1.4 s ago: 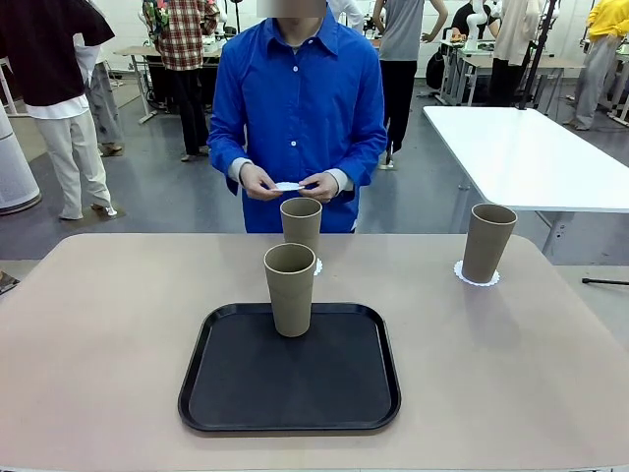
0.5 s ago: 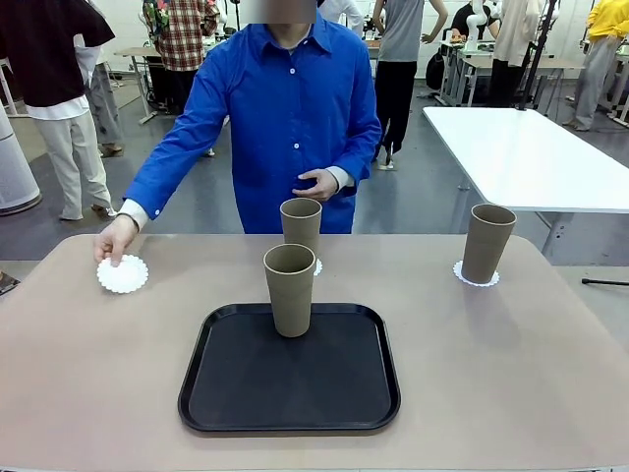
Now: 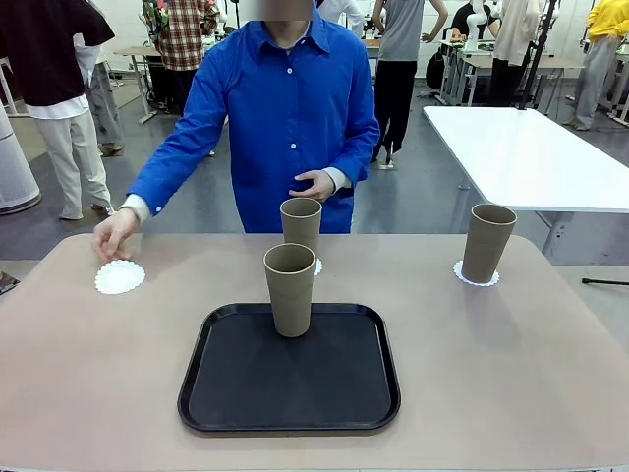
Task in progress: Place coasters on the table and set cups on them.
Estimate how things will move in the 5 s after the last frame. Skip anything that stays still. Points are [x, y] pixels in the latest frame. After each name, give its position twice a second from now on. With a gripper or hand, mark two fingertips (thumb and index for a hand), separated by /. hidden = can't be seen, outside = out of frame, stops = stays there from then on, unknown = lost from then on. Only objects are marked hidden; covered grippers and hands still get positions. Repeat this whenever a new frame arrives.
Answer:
hand on the left: [108, 256]/[105, 262] [165, 240]/[164, 248] [222, 225]/[223, 235] [279, 209]/[282, 221] [289, 202]/[288, 214] [299, 194]/[295, 206] [291, 210]/[292, 221] [289, 219]/[292, 231] stops
hand on the right: [296, 178]/[290, 192] [290, 186]/[287, 199] [283, 193]/[283, 206] [277, 201]/[280, 213] [285, 195]/[287, 207] [293, 189]/[294, 202] [302, 206]/[300, 218] [307, 216]/[303, 229] stops
robot's left gripper: outside outside outside outside [2, 156]/[7, 183] [106, 233]/[101, 224] [132, 302]/[135, 275] [143, 303]/[147, 276] [140, 303]/[144, 276] [149, 299]/[153, 273] [204, 278]/[208, 257]

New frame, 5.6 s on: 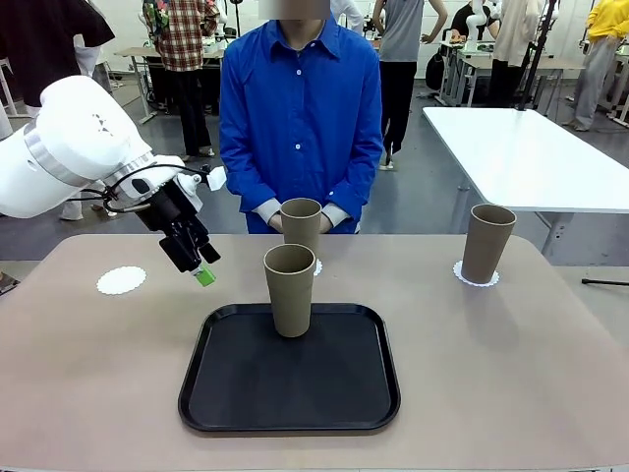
robot's left gripper: [213, 282]/[220, 261] [215, 257]/[234, 239] [223, 273]/[235, 249] [222, 281]/[235, 256] [222, 280]/[235, 256] [232, 289]/[243, 263] [246, 306]/[257, 279] [257, 311]/[268, 284] [271, 311]/[280, 284] [278, 314]/[288, 287] [288, 322]/[298, 295]

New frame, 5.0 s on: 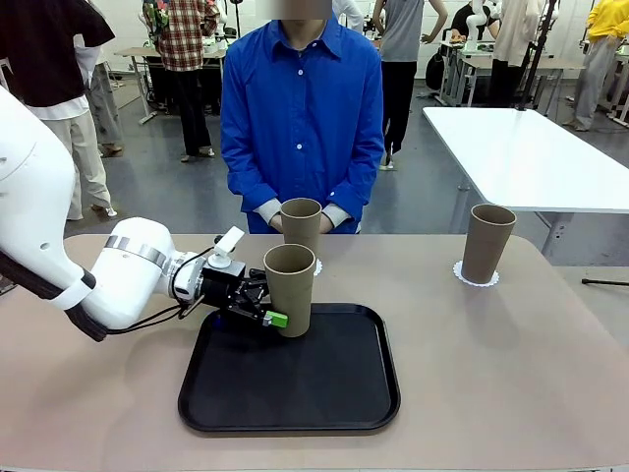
tall brown cup: [290, 289] [290, 286] [289, 283] [282, 250] [267, 204] [253, 192] [185, 170] [112, 157] [82, 162] [85, 171] [84, 177]
robot's left gripper: [288, 322]/[298, 295] [302, 318]/[309, 299] [298, 317]/[307, 293] [288, 288]/[300, 264] [272, 223]/[285, 202] [269, 226]/[282, 204] [194, 194]/[203, 179] [117, 172]/[119, 158] [98, 183]/[99, 169] [100, 191]/[101, 176] [100, 191]/[101, 176]

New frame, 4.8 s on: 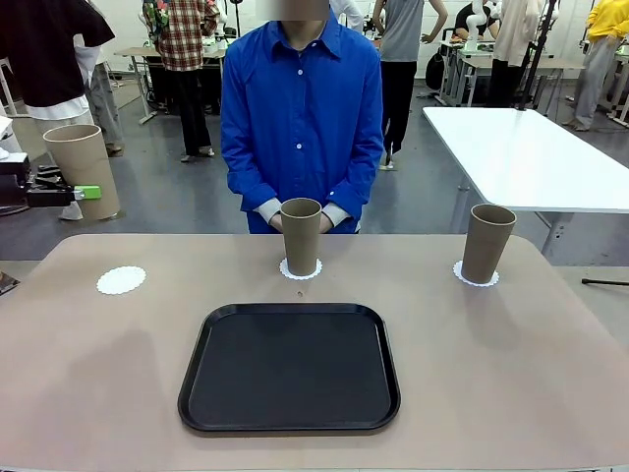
tall brown cup: [85, 171] [83, 186] [87, 202] [95, 222] [104, 233] [105, 239] [106, 242] [106, 245] stops
robot's left gripper: [100, 191]/[101, 176] [98, 199]/[103, 184] [98, 226]/[107, 207] [105, 246]/[115, 226] [112, 255]/[122, 236] [111, 261]/[122, 244] [111, 261]/[123, 244] [114, 266]/[126, 248] [115, 268]/[126, 250] [113, 271]/[127, 251] [111, 275]/[126, 254]

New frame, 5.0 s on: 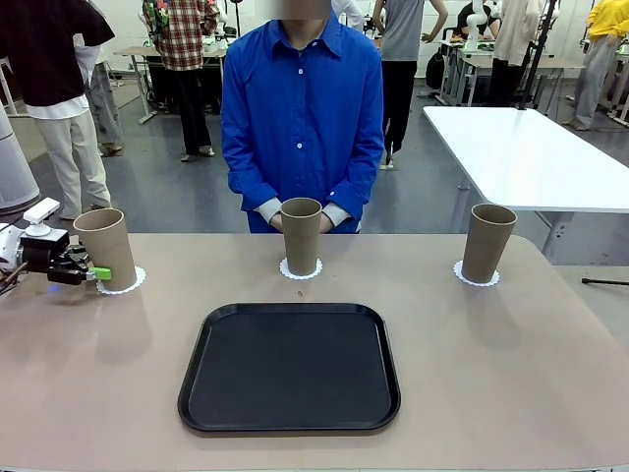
robot's left gripper: [111, 275]/[126, 254] [110, 276]/[126, 255] [106, 276]/[123, 254] [105, 275]/[121, 254] [97, 271]/[114, 250] [86, 272]/[102, 250] [66, 260]/[80, 237] [31, 220]/[31, 193] [6, 211]/[7, 183] outside outside/[1, 204]

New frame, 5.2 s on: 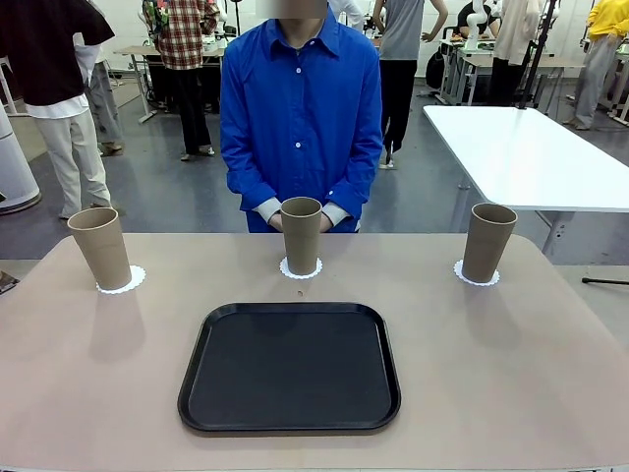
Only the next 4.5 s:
robot's left gripper: outside/[0, 203] outside/[1, 203] outside outside outside outside outside outside outside outside

